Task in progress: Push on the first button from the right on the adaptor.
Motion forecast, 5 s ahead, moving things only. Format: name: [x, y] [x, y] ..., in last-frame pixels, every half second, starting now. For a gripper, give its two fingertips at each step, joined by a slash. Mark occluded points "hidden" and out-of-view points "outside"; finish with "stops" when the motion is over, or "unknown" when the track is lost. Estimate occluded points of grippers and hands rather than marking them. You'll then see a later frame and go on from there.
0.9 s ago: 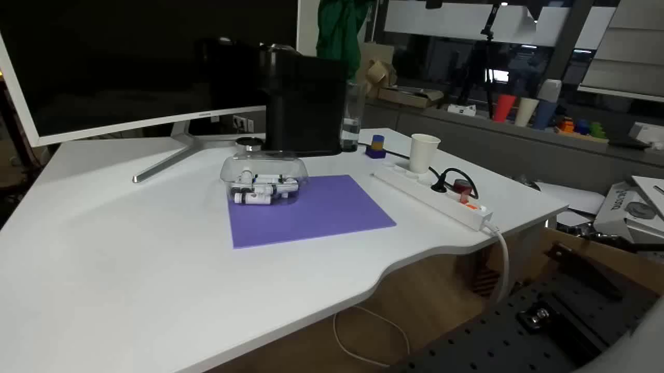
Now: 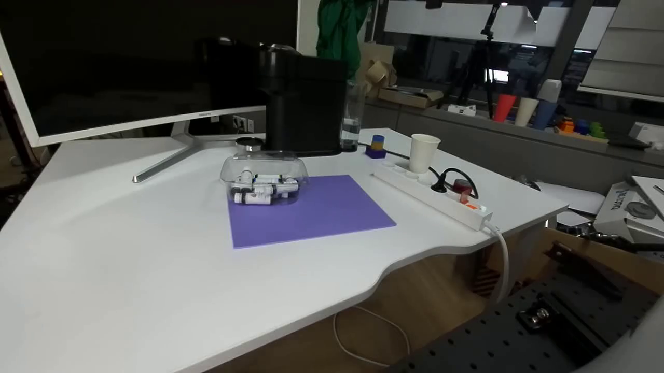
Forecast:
gripper: [430, 6]/outside [413, 39]/[368, 32] [434, 109]/[400, 113] [444, 125]/[414, 131] [448, 145]/[429, 150] [464, 165]/[461, 166] [459, 173]/[459, 173] [460, 181]/[460, 181] [477, 195]/[476, 195] [464, 199]/[463, 199] [466, 203]/[466, 203]

